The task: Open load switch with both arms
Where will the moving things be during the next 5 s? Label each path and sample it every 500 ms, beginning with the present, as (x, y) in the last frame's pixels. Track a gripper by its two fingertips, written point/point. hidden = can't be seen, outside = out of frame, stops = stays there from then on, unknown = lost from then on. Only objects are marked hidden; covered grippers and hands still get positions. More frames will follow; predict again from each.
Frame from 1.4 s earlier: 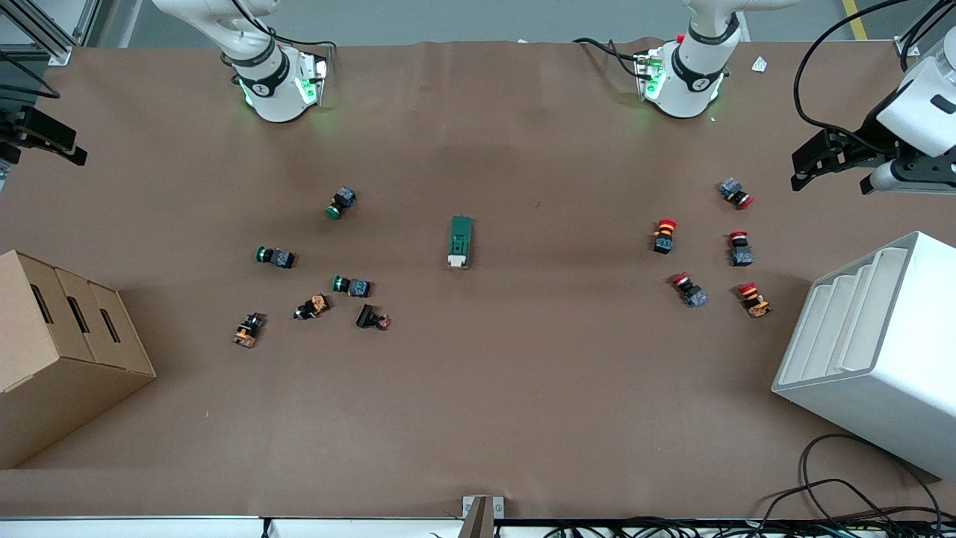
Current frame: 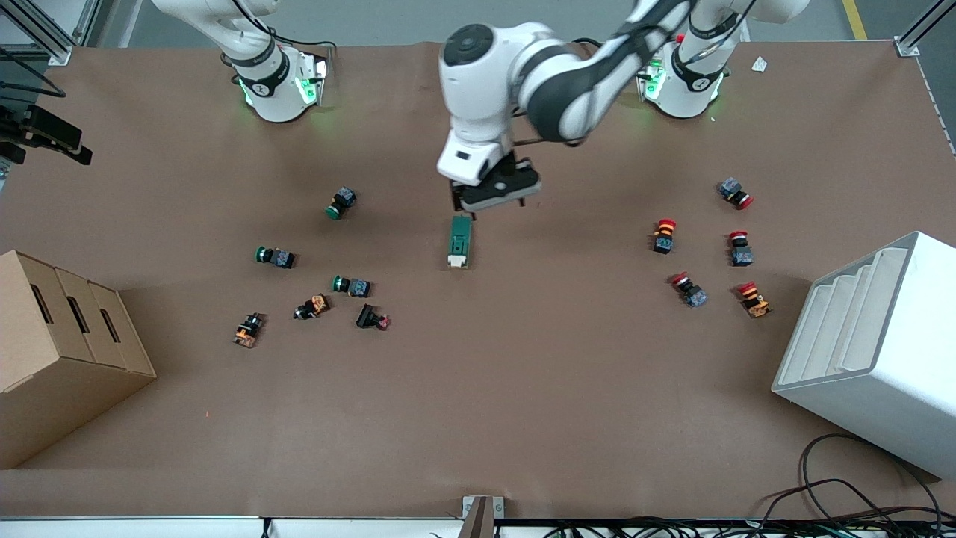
robot's left gripper: (476, 217)/(520, 204) (445, 224)/(483, 212) (438, 226)/(474, 222) (443, 224)/(479, 226) stops
robot's right gripper: (27, 159)/(89, 159) (48, 181)/(107, 181) (88, 233)/(142, 234) (193, 243)/(234, 267) (345, 257)/(365, 296) (430, 266)/(435, 304) (445, 241)/(452, 278) (447, 222)/(456, 259) (447, 204)/(457, 242) (448, 191)/(459, 228) (438, 192)/(449, 228)

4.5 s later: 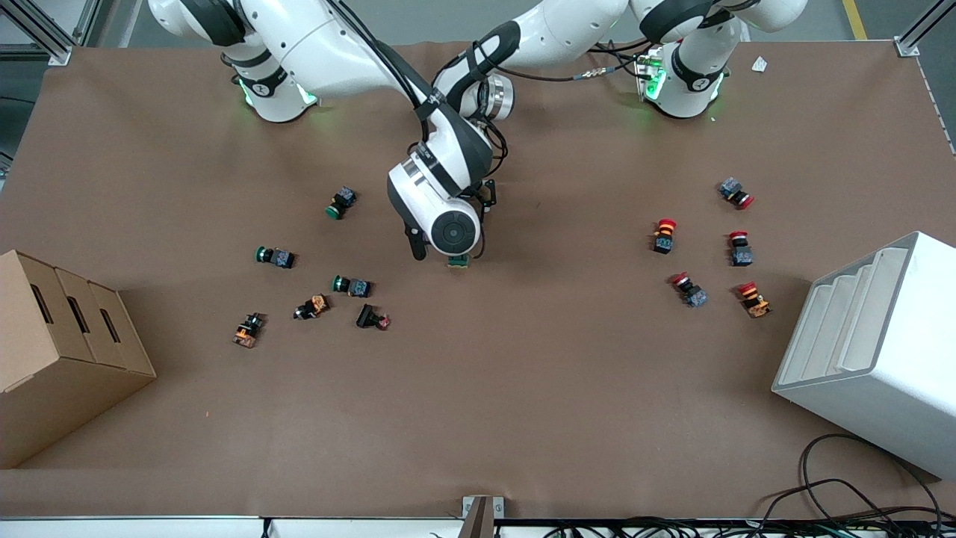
robot's left gripper: (445, 222)/(480, 224) (445, 222)/(480, 224) (444, 228)/(480, 227) (433, 211)/(475, 200) (503, 236)/(554, 220) (642, 263)/(703, 249) (740, 247)/(805, 240) (783, 213)/(847, 210) (805, 193)/(870, 195) (804, 188)/(869, 192) (803, 185)/(867, 188)
robot's right gripper: (448, 191)/(459, 228) (438, 192)/(449, 228) (351, 236)/(380, 267) (230, 274)/(276, 288) (137, 285)/(187, 290) (100, 280)/(152, 284) (87, 272)/(142, 276) (87, 251)/(144, 255) (80, 242)/(138, 246) (49, 230)/(110, 234) (15, 180)/(80, 184)

